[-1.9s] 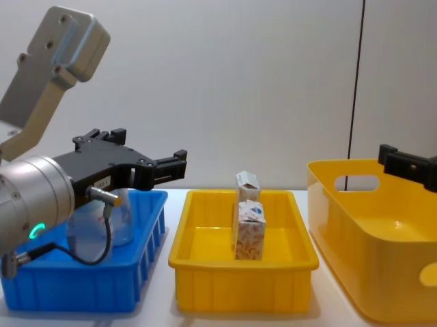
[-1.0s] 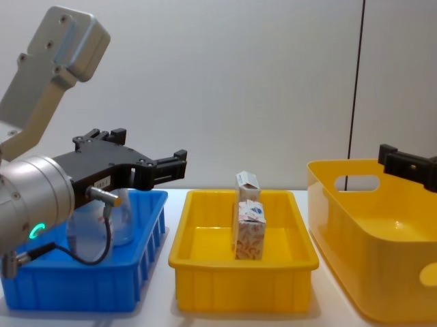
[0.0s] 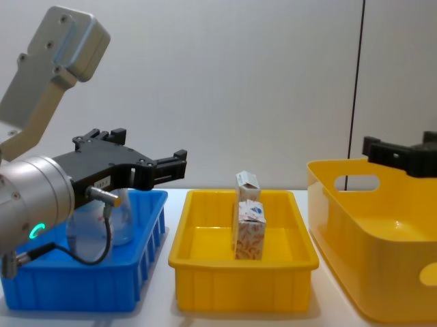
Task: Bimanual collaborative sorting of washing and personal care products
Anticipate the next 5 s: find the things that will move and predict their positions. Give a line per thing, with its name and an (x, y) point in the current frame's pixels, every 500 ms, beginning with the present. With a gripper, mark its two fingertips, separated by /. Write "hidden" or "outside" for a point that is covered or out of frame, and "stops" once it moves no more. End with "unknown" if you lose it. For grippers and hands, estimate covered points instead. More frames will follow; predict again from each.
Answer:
white carton with orange pattern: (250, 236) (250, 236) (250, 236) (250, 236) (250, 236) (250, 236) (250, 236) (246, 239) (249, 225) (270, 172) (323, 139)
right gripper: (369, 146)/(430, 139) (328, 143)/(387, 138) (290, 143)/(346, 140) (256, 152)/(309, 149) (237, 169)/(288, 165) (226, 189)/(278, 186) (219, 209)/(268, 205) (228, 218)/(257, 215) (236, 196)/(261, 195) (258, 141)/(282, 140) (310, 97)/(336, 96)

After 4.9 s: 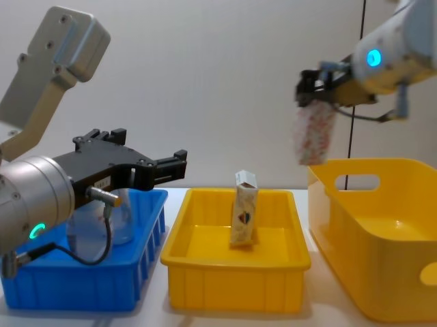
white carton with orange pattern: (315, 128) (357, 180) (400, 233) (417, 254) stops
blue and white tube with red logo: (91, 215) (91, 215) (91, 215) (91, 215) (91, 215) (91, 215) (91, 215) (91, 215) (91, 215) (90, 214) (92, 198)
left gripper: (119, 136)/(181, 159) (119, 136)/(181, 159) (119, 136)/(181, 159) (110, 135)/(172, 157) (95, 133)/(157, 153) (79, 131)/(142, 149) (55, 135)/(119, 149) (57, 162)/(118, 169) (60, 188)/(115, 191) (72, 195)/(106, 197) (78, 178)/(104, 180)
right gripper: (302, 95)/(326, 94) (342, 105)/(372, 103) (383, 115)/(419, 112) (389, 115)/(432, 110) (374, 110)/(424, 99) (358, 105)/(416, 89) (343, 112)/(399, 91) (338, 112)/(395, 91) (337, 110)/(394, 87) (337, 105)/(394, 83) (334, 103)/(391, 81)

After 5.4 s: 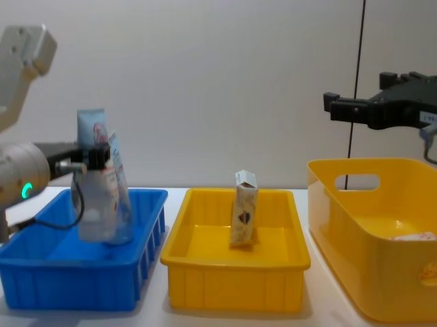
blue and white tube with red logo: (95, 177) (106, 129) (151, 96) (191, 69) (217, 62) (243, 55) (264, 54) (281, 59) (299, 63) (351, 80) (412, 132)
left gripper: (79, 151)/(104, 154) (87, 102)/(112, 102) (131, 70)/(154, 69) (171, 43)/(193, 41) (199, 32)/(220, 28) (227, 22)/(247, 16) (235, 17)/(264, 11) (229, 15)/(273, 9) (223, 13)/(282, 8) stops
right gripper: (330, 102)/(387, 81) (317, 107)/(372, 88) (298, 108)/(349, 91) (279, 107)/(326, 92) (262, 99)/(302, 87) (245, 91)/(278, 82) (248, 89)/(277, 82) (265, 90)/(292, 84) (281, 92)/(307, 86) (333, 107)/(360, 102) (393, 139)/(421, 136)

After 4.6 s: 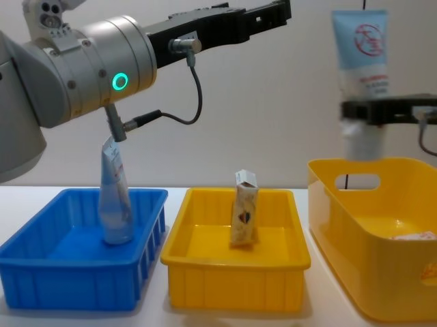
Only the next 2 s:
blue and white tube with red logo: (363, 84) (425, 144) (436, 204) (436, 239) (436, 267)
right gripper: (345, 110)/(372, 106) (405, 146)/(433, 143) (416, 157)/(436, 154) (419, 149)/(436, 146) (421, 143)/(436, 139)

